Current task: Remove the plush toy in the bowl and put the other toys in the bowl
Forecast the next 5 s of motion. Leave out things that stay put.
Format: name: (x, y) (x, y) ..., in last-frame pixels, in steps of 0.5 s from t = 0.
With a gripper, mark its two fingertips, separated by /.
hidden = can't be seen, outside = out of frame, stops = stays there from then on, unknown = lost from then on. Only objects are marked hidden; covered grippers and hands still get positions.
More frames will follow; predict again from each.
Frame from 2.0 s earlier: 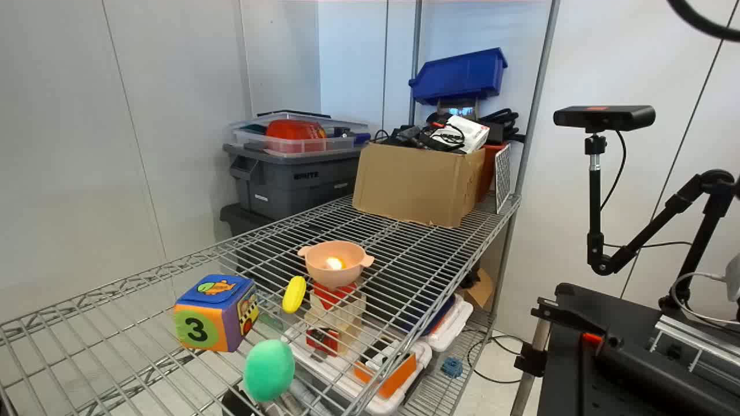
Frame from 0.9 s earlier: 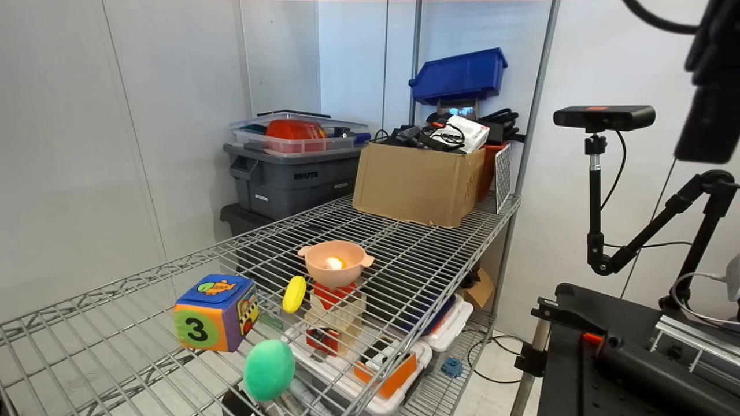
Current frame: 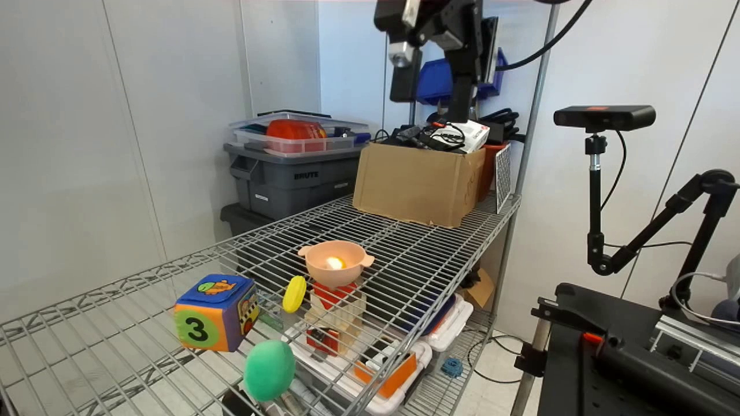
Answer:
gripper: (456, 121)/(406, 103) (427, 141)/(381, 121) (393, 166)/(350, 152) (355, 193)/(311, 183) (351, 238)/(308, 235) (351, 256)/(308, 256) (349, 261)/(307, 261) (340, 262)/(317, 262) (330, 260)/(330, 260) (331, 258)/(329, 258) (344, 259)/(317, 259)

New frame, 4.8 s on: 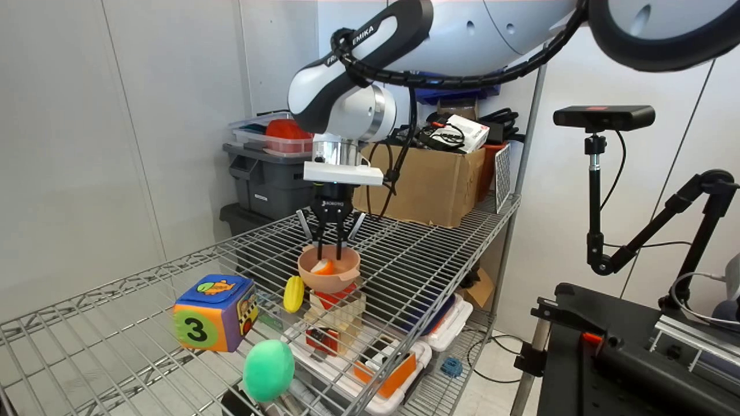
orange and white plush sushi: (323, 268) (323, 268) (325, 268) (329, 261) (333, 222) (345, 185) (352, 217) (359, 249) (363, 268) stops
gripper: (338, 259)/(322, 259) (348, 261)/(308, 262) (348, 271)/(307, 274) (342, 276)/(325, 277) (335, 228)/(319, 228) (363, 187)/(348, 186) (365, 242)/(351, 242) (365, 257)/(344, 256) (367, 245)/(328, 244) (335, 239)/(285, 243) (314, 290)/(254, 311)

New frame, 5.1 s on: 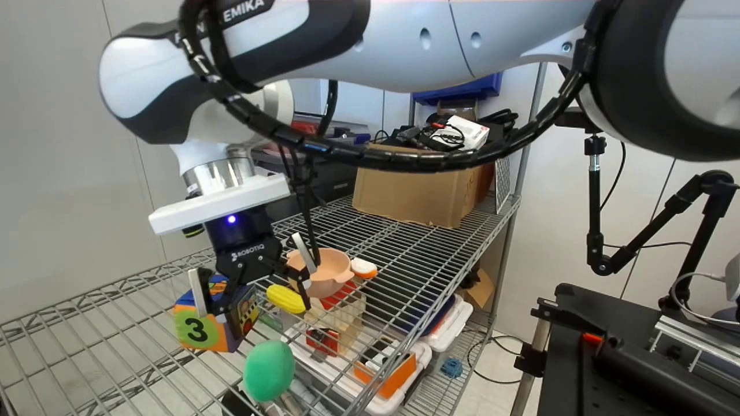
green plush ball: (268, 370) (266, 356) (264, 342) (264, 325) (289, 252) (320, 236) (345, 223) (335, 231) (318, 252) (308, 266) (308, 267)
gripper: (307, 307)/(245, 334) (297, 350)/(231, 392) (292, 357)/(261, 378) (274, 324)/(259, 332) (297, 254)/(285, 258) (346, 228)/(335, 230) (352, 226)/(342, 229) (336, 236)/(325, 239) (348, 232)/(314, 242) (351, 227)/(307, 241) (321, 234)/(271, 251)

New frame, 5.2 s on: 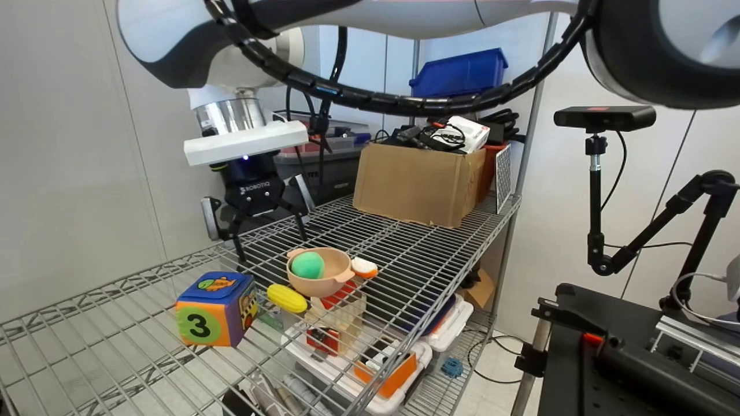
colorful soft number cube: (216, 309) (215, 308) (208, 304) (200, 301) (195, 302) (190, 303) (188, 303) (189, 303) (193, 302) (187, 304) (169, 308)
gripper: (303, 239)/(248, 258) (280, 258)/(222, 280) (262, 282)/(207, 298) (232, 288)/(210, 293) (221, 258)/(221, 258) (227, 227)/(227, 227) (225, 251)/(202, 255) (226, 268)/(167, 282) (231, 279)/(172, 296) (219, 283)/(194, 290) (193, 272)/(191, 273)

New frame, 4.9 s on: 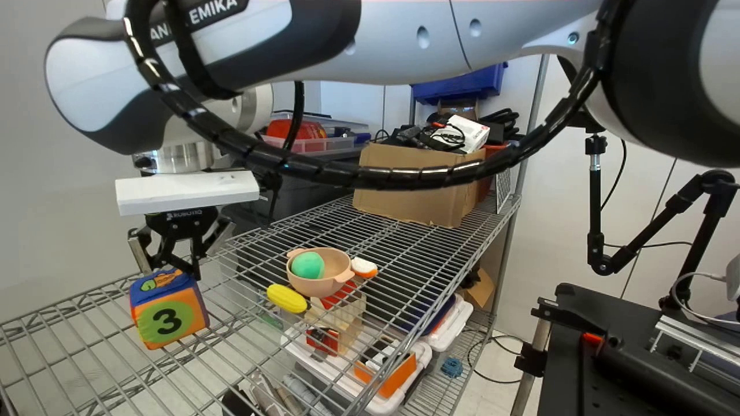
colorful soft number cube: (169, 309) (172, 307) (172, 307) (172, 307) (189, 301) (188, 297) (163, 299) (163, 299) (163, 299) (162, 299) (157, 297)
gripper: (197, 276)/(194, 277) (183, 236)/(180, 236) (226, 254)/(192, 262) (250, 275)/(188, 292) (259, 270)/(200, 285) (315, 294)/(261, 318) (343, 305)/(290, 339) (275, 259)/(215, 276) (228, 249)/(166, 253) (261, 287)/(202, 297) (322, 315)/(267, 342)

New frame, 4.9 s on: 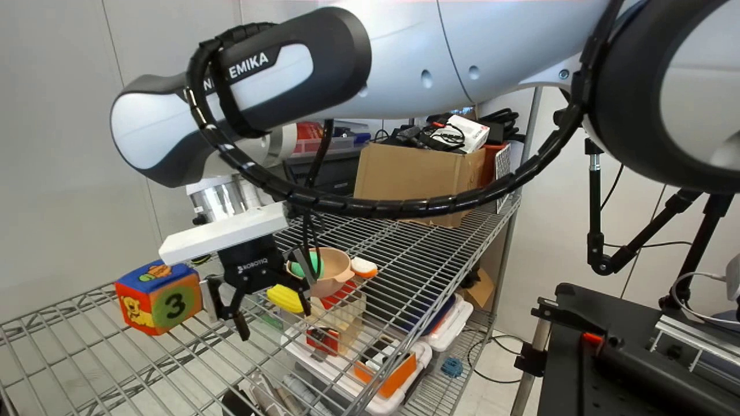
peach bowl with handles: (320, 272) (320, 272) (320, 272) (325, 269) (328, 268) (329, 267) (329, 267) (334, 265) stops
green plush ball: (308, 267) (308, 267) (308, 267) (313, 265) (317, 263) (318, 263) (319, 262) (323, 262) stops
yellow toy corn: (286, 298) (286, 298) (286, 298) (285, 296) (286, 295) (288, 296) (290, 297) (302, 299) (306, 303) (293, 296) (281, 285)
gripper: (305, 312)/(249, 334) (305, 293)/(248, 315) (263, 273)/(205, 281) (287, 288)/(236, 295) (285, 286)/(236, 292) (289, 285)/(239, 291) (292, 287)/(243, 295) (317, 289)/(270, 302) (319, 291)/(290, 301) (310, 295)/(294, 301) (280, 246)/(262, 250)

